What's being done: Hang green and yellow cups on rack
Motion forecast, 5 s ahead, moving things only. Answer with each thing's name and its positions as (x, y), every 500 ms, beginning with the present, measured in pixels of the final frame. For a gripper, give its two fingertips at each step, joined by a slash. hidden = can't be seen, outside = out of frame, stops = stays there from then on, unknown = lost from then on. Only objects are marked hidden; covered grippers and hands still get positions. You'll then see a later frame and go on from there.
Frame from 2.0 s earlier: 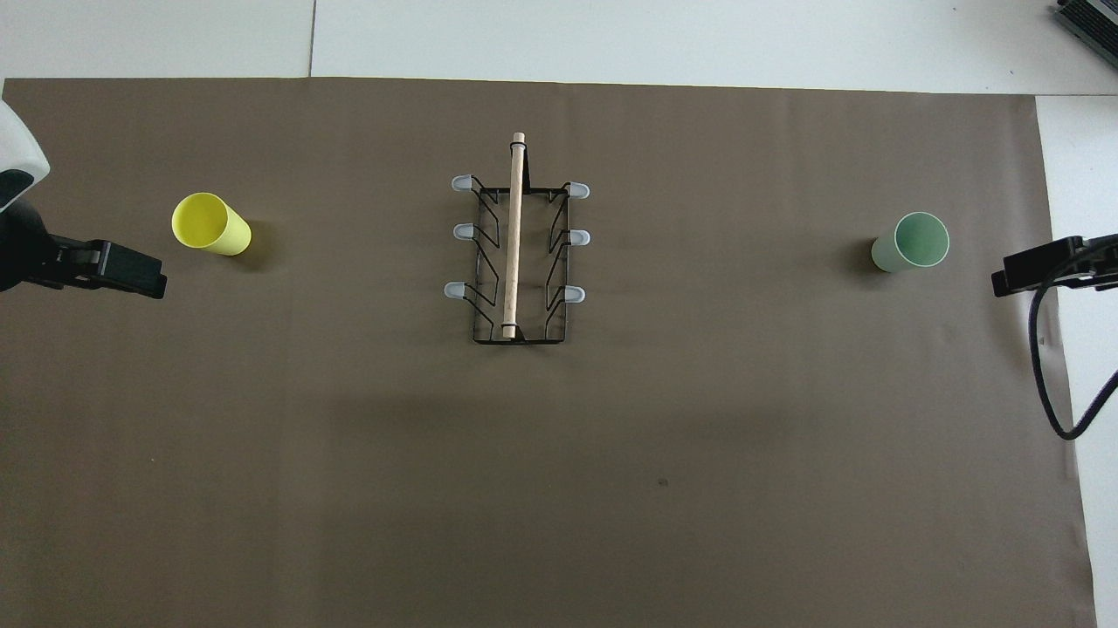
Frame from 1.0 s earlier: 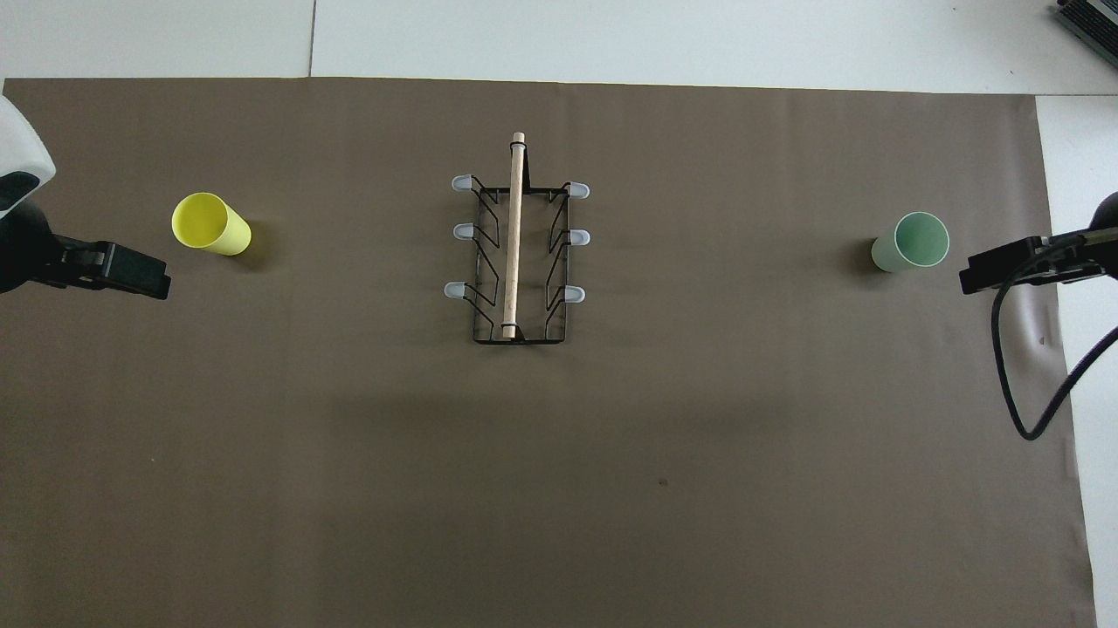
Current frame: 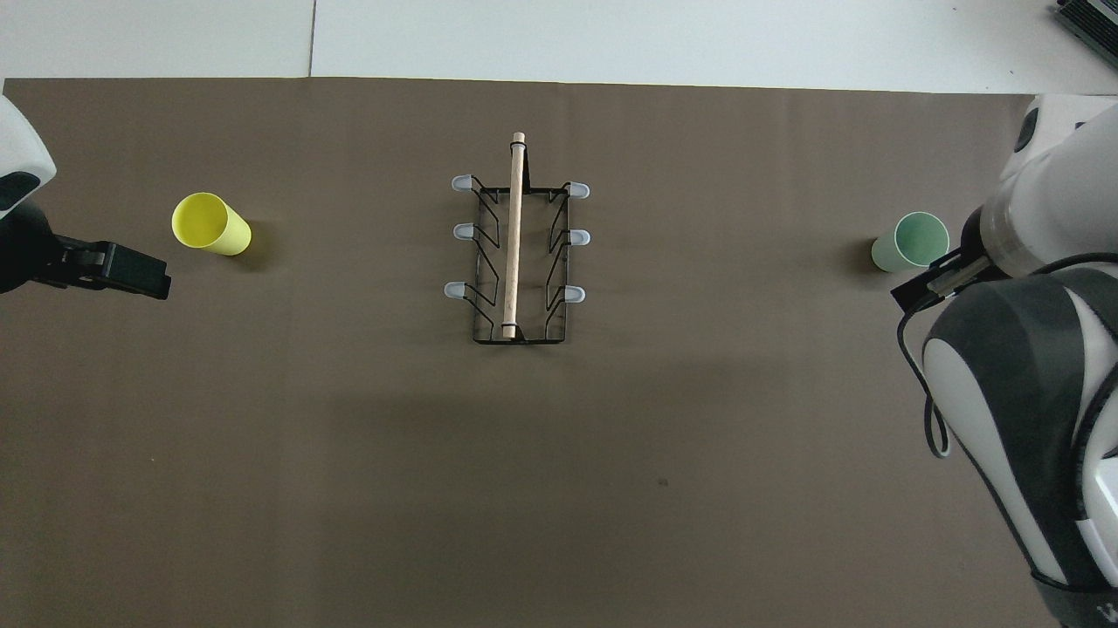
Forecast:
green cup: (912, 242) (912, 242) (912, 242) (912, 242) (912, 242) (912, 242) (931, 249) (939, 241) (921, 244) (867, 240) (805, 237)
robot's left gripper: (160, 287)/(66, 278) (160, 287)/(66, 278) (164, 289)/(70, 280) (176, 288)/(86, 289) (190, 277)/(109, 293) (195, 268)/(127, 297) (185, 250)/(135, 304) (179, 234)/(139, 297) (118, 199)/(116, 270) (110, 224)/(131, 282) (148, 233)/(176, 281)
robot's right gripper: (1002, 225)/(930, 287) (976, 184)/(971, 272) (827, 198)/(861, 263) (821, 231)/(855, 286) (849, 233)/(876, 286) (886, 222)/(915, 273) (898, 227)/(925, 270) (906, 218)/(926, 252) (890, 218)/(901, 257) (840, 207)/(846, 252) (777, 210)/(775, 260)

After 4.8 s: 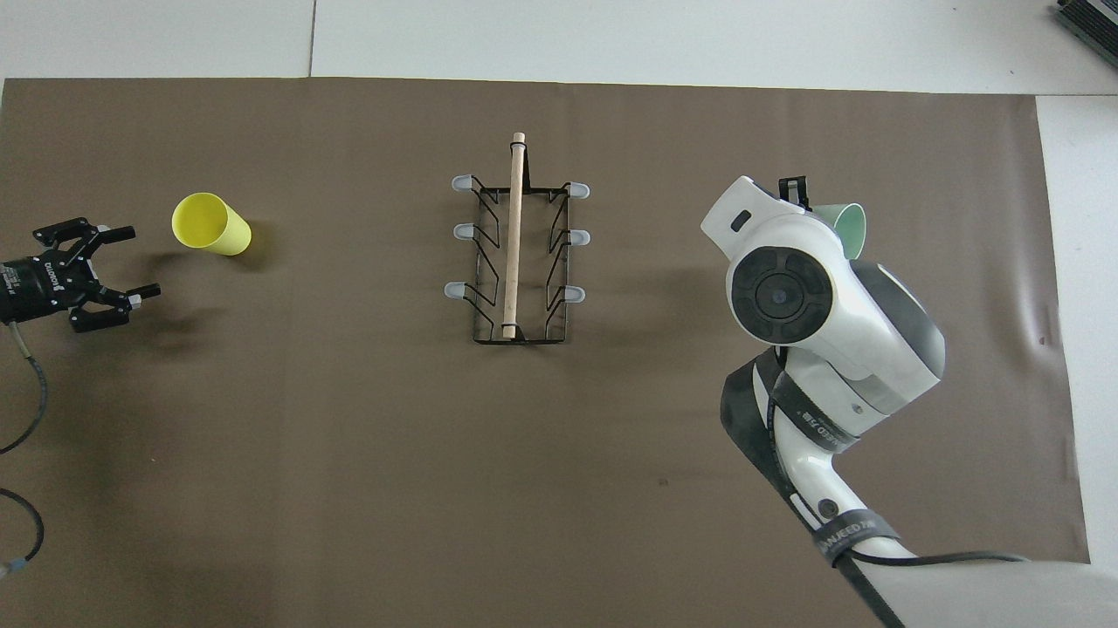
yellow cup: (211, 223) (211, 223) (211, 223) (211, 223) (211, 223) (211, 223) (213, 219) (196, 208) (180, 201) (171, 193) (162, 186)
green cup: (832, 232) (767, 245) (705, 254) (664, 211) (618, 192) (585, 253) (570, 278) (566, 279) (566, 274) (565, 277) (565, 292)
robot's left gripper: (141, 236)/(166, 287) (162, 227)/(194, 274) (181, 222)/(214, 267) (189, 214)/(223, 258) (198, 207)/(233, 251) (205, 203)/(241, 247) (218, 201)/(245, 232) (201, 187)/(228, 224) (185, 175)/(212, 214) (175, 164)/(198, 207) (166, 152)/(180, 197)
robot's right gripper: (792, 202)/(794, 252) (759, 223)/(752, 272) (703, 233)/(683, 281) (652, 175)/(622, 221) (613, 166)/(579, 212) (586, 231)/(550, 274) (567, 254)/(534, 297) (567, 252)/(534, 293) (566, 241)/(532, 281) (566, 248)/(533, 287) (560, 275)/(531, 313)

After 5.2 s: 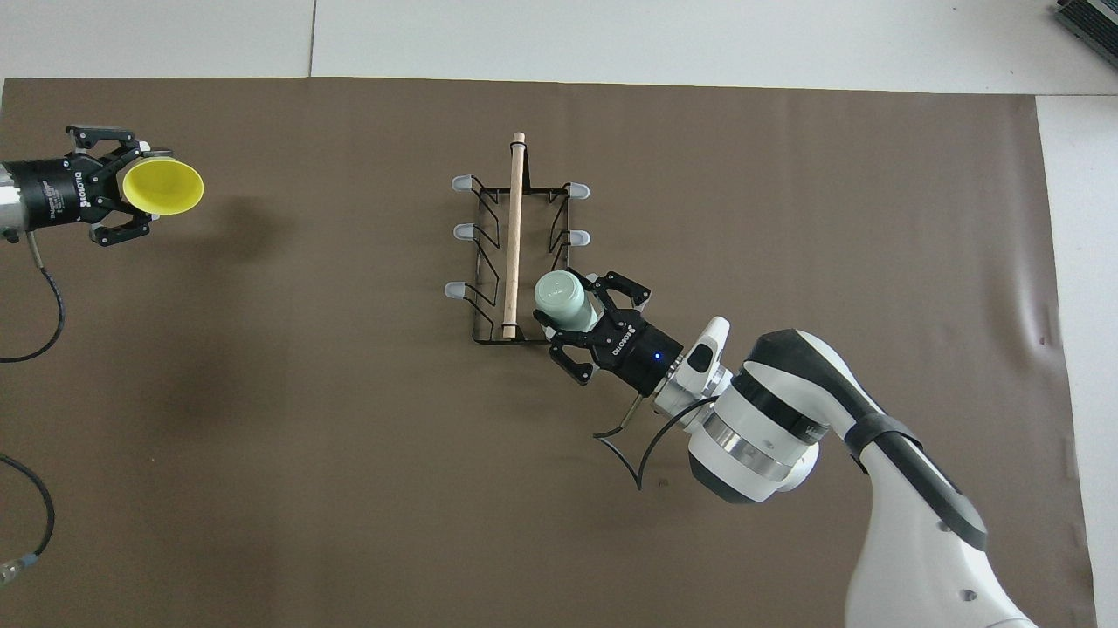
yellow cup: (159, 185) (157, 179) (162, 190) (166, 201) (169, 211) hidden hidden hidden (329, 270) (383, 277) (421, 285)
robot's left gripper: (166, 152)/(173, 198) (165, 149)/(158, 196) (149, 156)/(124, 202) (154, 167)/(122, 214) (144, 174)/(116, 224) (118, 175)/(87, 226) (121, 184)/(96, 240) (229, 234)/(213, 290) (330, 247)/(315, 301) (389, 249)/(370, 298) (424, 261)/(406, 309)
robot's right gripper: (564, 274)/(535, 311) (575, 281)/(537, 330) (592, 286)/(551, 335) (624, 287)/(580, 336) (705, 245)/(672, 303) (771, 217)/(758, 280) (826, 226)/(845, 282) (854, 228)/(892, 283) (883, 238)/(909, 311) (937, 254)/(924, 330) (956, 298)/(912, 360)

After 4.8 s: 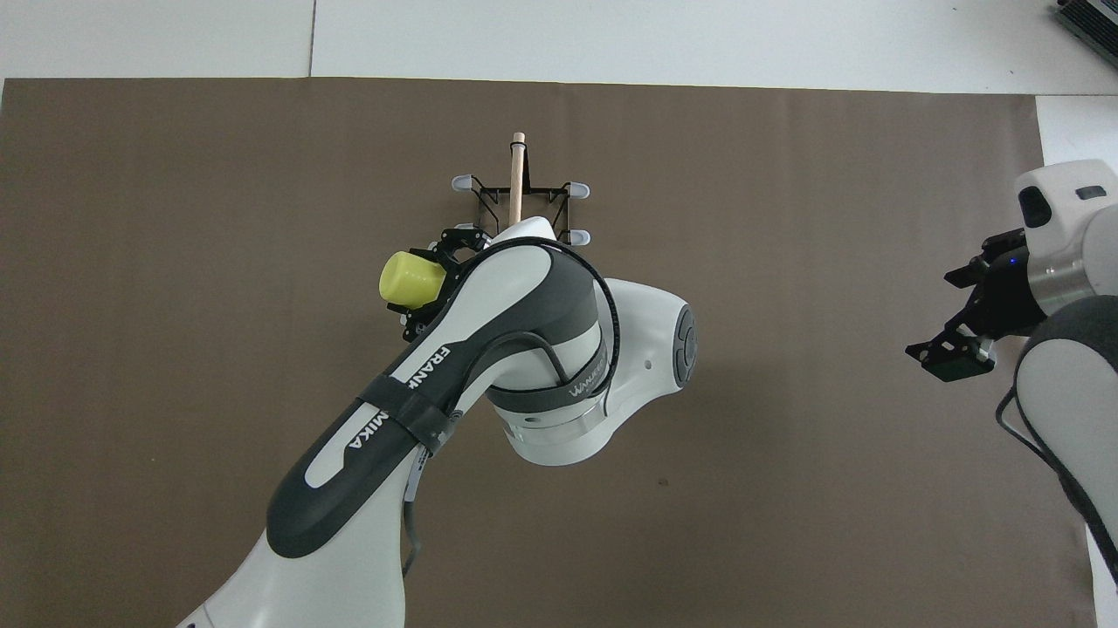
yellow cup: (414, 281) (430, 292) (433, 295) (433, 296) (422, 285) (430, 290) (444, 293) (456, 293) hidden (459, 297) (459, 297)
robot's left gripper: (414, 256)/(396, 304) (431, 268)/(413, 316) (434, 269)/(416, 317) (433, 271)/(415, 318) (416, 257)/(401, 308) (428, 264)/(412, 312) (441, 266)/(424, 316) (444, 246)/(421, 317) (362, 176)/(338, 251) (246, 123)/(211, 198) (237, 127)/(175, 181)
robot's right gripper: (952, 283)/(916, 350) (953, 323)/(891, 371) (945, 332)/(865, 353) (966, 317)/(885, 335) (951, 304)/(873, 318) (945, 300)/(868, 313) (952, 298)/(875, 309) (951, 296)/(874, 308) (958, 296)/(881, 306) (969, 294)/(889, 302) (975, 285)/(893, 290)

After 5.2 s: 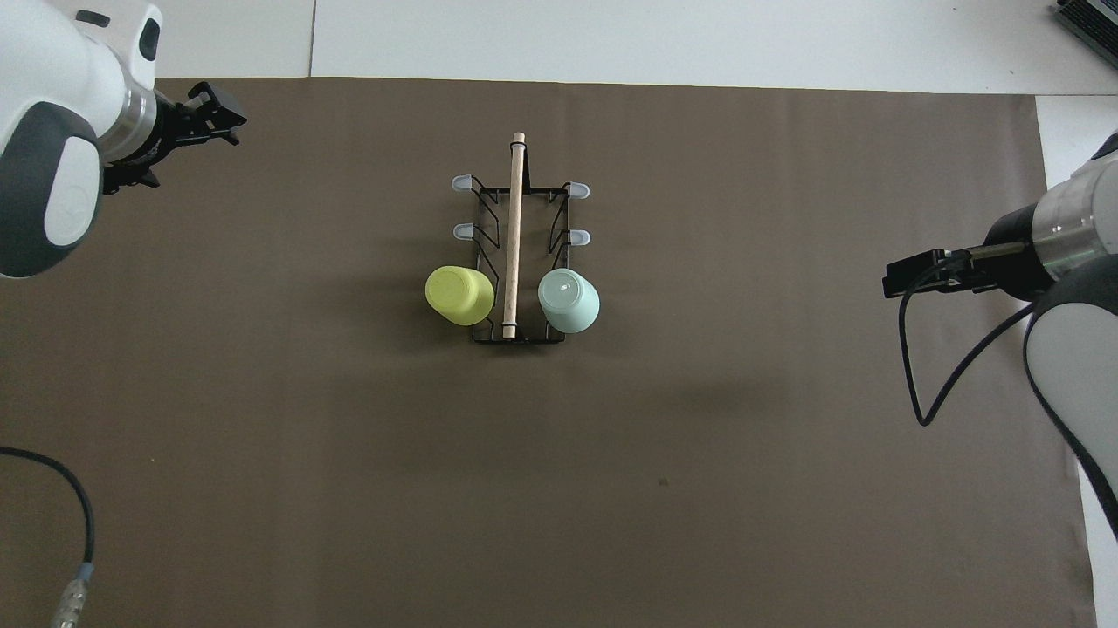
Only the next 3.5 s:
robot's left gripper: (227, 136)/(154, 176) (156, 208)/(63, 211) (162, 295)/(62, 289) (150, 295)/(51, 291) (155, 297)/(56, 292) (143, 310)/(42, 305) (139, 304)/(39, 298) (139, 302)/(39, 294)
robot's right gripper: (973, 282)/(891, 287) (972, 279)/(890, 284) (972, 279)/(890, 284) (972, 279)/(890, 284) (977, 276)/(895, 281) (1005, 302)/(918, 308) (1030, 325)/(938, 332) (1032, 337)/(940, 345)

